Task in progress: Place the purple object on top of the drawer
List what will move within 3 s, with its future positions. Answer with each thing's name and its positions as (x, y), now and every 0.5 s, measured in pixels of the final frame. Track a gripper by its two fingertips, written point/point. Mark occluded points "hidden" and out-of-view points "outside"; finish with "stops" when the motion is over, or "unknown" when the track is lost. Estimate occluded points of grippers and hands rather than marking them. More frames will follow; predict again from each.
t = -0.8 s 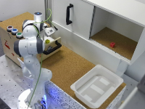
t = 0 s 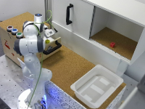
gripper: (43, 39)/(39, 42) (42, 36)/(40, 38) (37, 26)/(35, 27) (32, 24)/(30, 26) (31, 26)/(29, 27) (32, 26)/(29, 27) (39, 21)/(32, 24)

